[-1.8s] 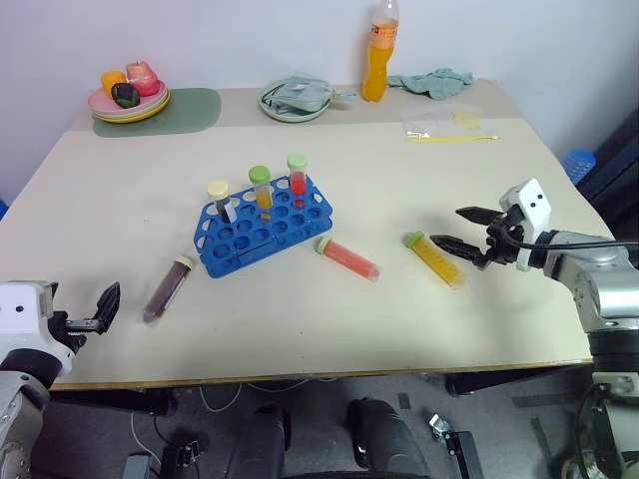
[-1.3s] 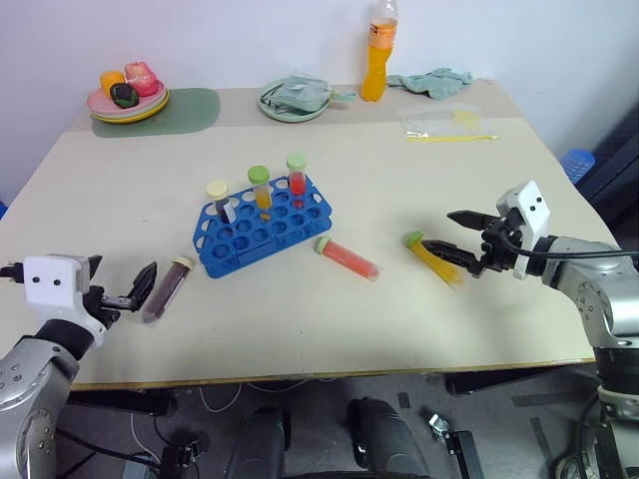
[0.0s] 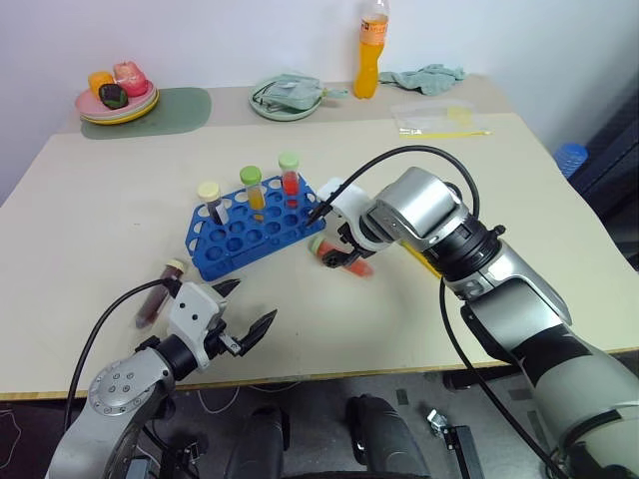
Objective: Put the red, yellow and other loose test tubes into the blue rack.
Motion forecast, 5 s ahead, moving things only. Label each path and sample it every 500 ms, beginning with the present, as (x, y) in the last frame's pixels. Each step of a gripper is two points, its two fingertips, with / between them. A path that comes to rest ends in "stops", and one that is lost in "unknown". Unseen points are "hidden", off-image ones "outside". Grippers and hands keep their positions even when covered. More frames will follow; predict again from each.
red test tube with pale green cap: (341, 256) (327, 245) (291, 188) (302, 180) (306, 182) (304, 186) (308, 196) (310, 202) stops
yellow test tube with green cap: (430, 257) (430, 257) (430, 257) (430, 257) (430, 257) (430, 257) hidden (430, 257) (431, 253) (376, 229) (256, 193)
left gripper: (241, 279)/(278, 309) (238, 280)/(276, 309) (237, 272)/(275, 298) (242, 261)/(281, 287) (244, 259)/(283, 286) (243, 259)/(282, 287) (240, 261)/(279, 289) (263, 268)/(298, 301) (284, 272)/(317, 309) (265, 267)/(301, 299) (222, 247)/(263, 272)
right gripper: (323, 260)/(341, 234) (313, 245)/(327, 228) (279, 179)/(299, 172) (292, 169)/(311, 167) (296, 171)/(314, 169) (294, 178)/(311, 174) (307, 177)/(336, 159) (366, 215)/(399, 183) (410, 247)/(432, 220) (363, 234)/(380, 216) (238, 193)/(263, 180)

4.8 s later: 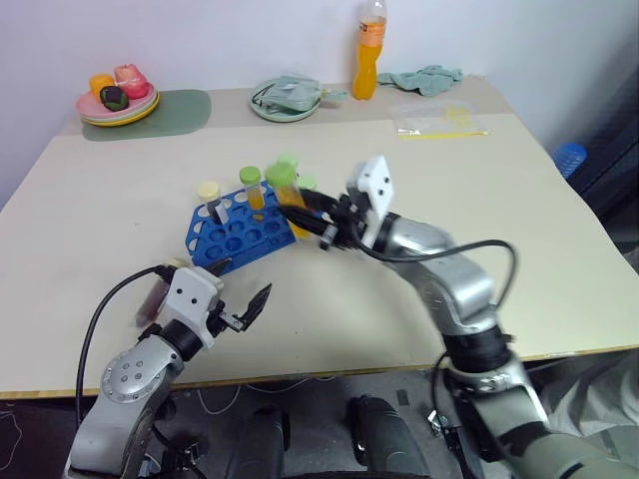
yellow test tube with green cap: (291, 201) (259, 197) (264, 203) (269, 212) (269, 217) (267, 217) (283, 217) (280, 216) stops
dark brown test tube with cream cap: (162, 293) (162, 293) (162, 293) (162, 293) (157, 294) (150, 295) (163, 201) (243, 215) stops
left gripper: (232, 257)/(272, 283) (219, 248)/(261, 272) (215, 248)/(259, 271) (173, 244)/(221, 262) (145, 256)/(182, 271) (143, 279)/(160, 295) (155, 197)/(178, 204) (232, 208)/(252, 210) (234, 208)/(254, 210) (224, 211)/(269, 217) (220, 212)/(277, 215)
right gripper: (278, 208)/(298, 189) (243, 196)/(266, 184) (251, 202)/(272, 192) (229, 205)/(257, 173) (235, 232)/(260, 185) (269, 277)/(281, 224) (291, 276)/(307, 233) (290, 271)/(310, 234) (291, 271)/(311, 234) stops

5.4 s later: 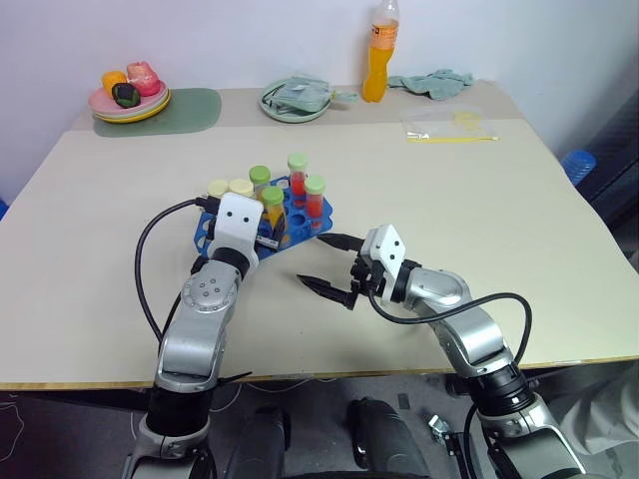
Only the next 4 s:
dark brown test tube with cream cap: (243, 215) (242, 214) (243, 215) (243, 215) (242, 215) (241, 220) (240, 232) stops
left gripper: (218, 213)/(284, 213) (212, 212)/(279, 215) (200, 214)/(264, 215) (216, 215)/(263, 216) (226, 214)/(262, 216) (229, 211)/(256, 212) (220, 223)/(259, 227) (175, 251)/(227, 261) (123, 282)/(169, 296)
right gripper: (297, 274)/(316, 236) (295, 274)/(316, 236) (294, 275)/(313, 236) (293, 274)/(312, 236) (292, 273)/(312, 236) (291, 273)/(311, 235) (292, 272)/(310, 233) (336, 262)/(353, 225) (398, 245)/(418, 213)

